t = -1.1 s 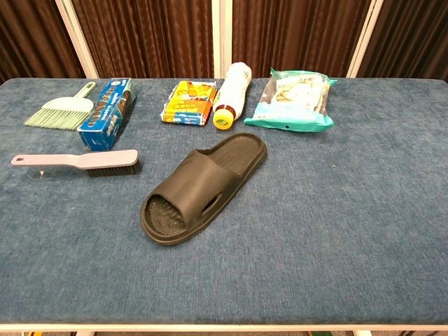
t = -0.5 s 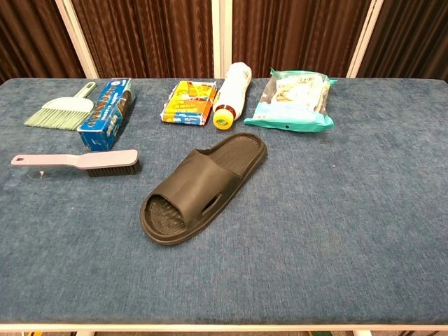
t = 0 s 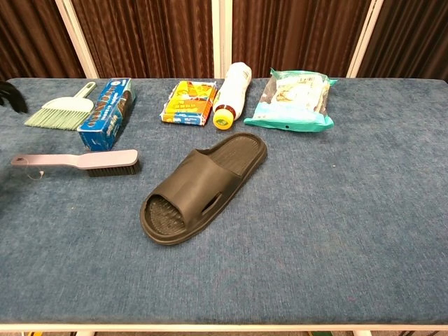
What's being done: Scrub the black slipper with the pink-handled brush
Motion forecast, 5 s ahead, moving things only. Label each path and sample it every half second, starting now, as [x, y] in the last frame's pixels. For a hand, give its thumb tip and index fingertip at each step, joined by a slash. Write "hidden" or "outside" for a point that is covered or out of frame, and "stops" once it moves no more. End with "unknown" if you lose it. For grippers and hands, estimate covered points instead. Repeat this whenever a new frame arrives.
pink-handled brush: [83, 162] [83, 162] [82, 162] [81, 162] [78, 161] [75, 130] [80, 82] [104, 144] [119, 161] [128, 157] [135, 156]
left robot hand: [0, 140]/[26, 111] [37, 173]/[61, 146] [44, 185]/[65, 158] [47, 192]/[65, 167] [58, 193]/[66, 175] [73, 155]/[59, 146] [80, 112]/[65, 107] [99, 161]/[80, 156] [115, 173]/[99, 166] [124, 169]/[109, 162] [131, 168]/[118, 161]
right robot hand: outside outside outside outside outside outside outside [418, 116]/[375, 65] [292, 152]/[227, 110] [265, 166]/[209, 137] [258, 168]/[211, 146]

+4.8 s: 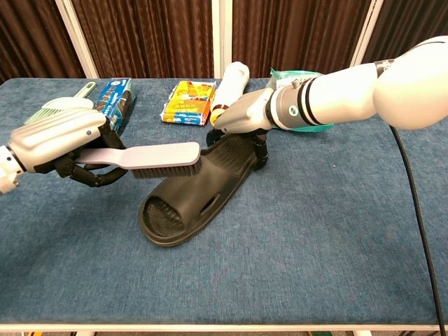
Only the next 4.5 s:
pink-handled brush: [131, 158] [141, 154] [143, 179] [140, 167] [137, 176] [134, 161] [137, 177] [119, 179] [99, 161] [96, 171]
black slipper: [199, 188] [204, 190] [202, 193] [201, 193] [202, 193] [202, 195] [203, 196] [207, 198] [210, 200] [211, 200]
left robot hand: [127, 170]/[114, 162] [138, 165]/[125, 158] [139, 190]/[127, 184] [136, 177]/[124, 171] [134, 187]/[122, 181] [131, 173]/[120, 166] [135, 191]/[124, 183] [114, 192]/[105, 183] [88, 170]/[79, 164] [75, 180]/[93, 135]
right robot hand: [256, 168]/[209, 145] [262, 169]/[214, 147] [259, 170]/[212, 148] [260, 171]/[212, 148] [261, 171]/[214, 149] [260, 173]/[214, 150] [261, 174]/[214, 151] [266, 174]/[218, 152] [282, 150]/[220, 107] [353, 100]/[291, 34]

